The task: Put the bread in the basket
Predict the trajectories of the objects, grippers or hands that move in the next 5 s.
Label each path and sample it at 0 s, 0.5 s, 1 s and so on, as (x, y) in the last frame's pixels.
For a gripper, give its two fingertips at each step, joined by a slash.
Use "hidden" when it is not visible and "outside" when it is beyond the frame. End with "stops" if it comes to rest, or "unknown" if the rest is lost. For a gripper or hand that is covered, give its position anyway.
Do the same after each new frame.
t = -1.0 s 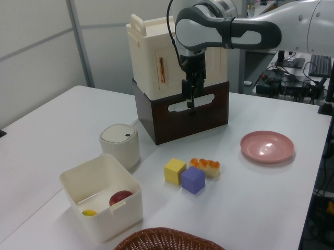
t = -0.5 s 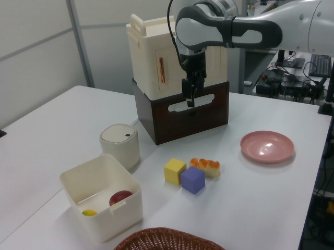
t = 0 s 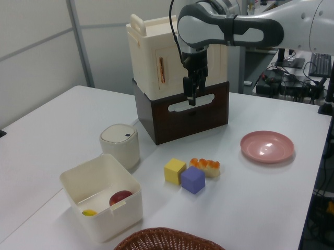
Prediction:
bread with orange top: (205, 167) (205, 167) (205, 167) (205, 167) (205, 167) (205, 167) (205, 167) (207, 166) (206, 164) (189, 150) (162, 169)
gripper: (202, 92)/(193, 105) (202, 92)/(193, 105) (201, 93)/(192, 106) (200, 93)/(191, 106) (209, 104)/(199, 116) (214, 134)/(205, 147) (213, 148)/(204, 161) (212, 159)/(209, 165) (210, 161)/(209, 163) (194, 145)/(193, 146) (166, 163)/(165, 164)

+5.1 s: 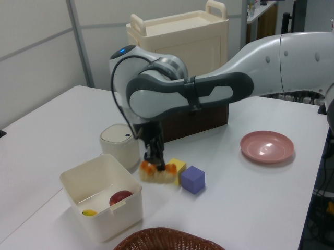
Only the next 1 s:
bread with orange top: (158, 172) (142, 223) hidden
gripper: (162, 168)/(162, 170) (147, 215)/(146, 217) (150, 200)/(144, 226)

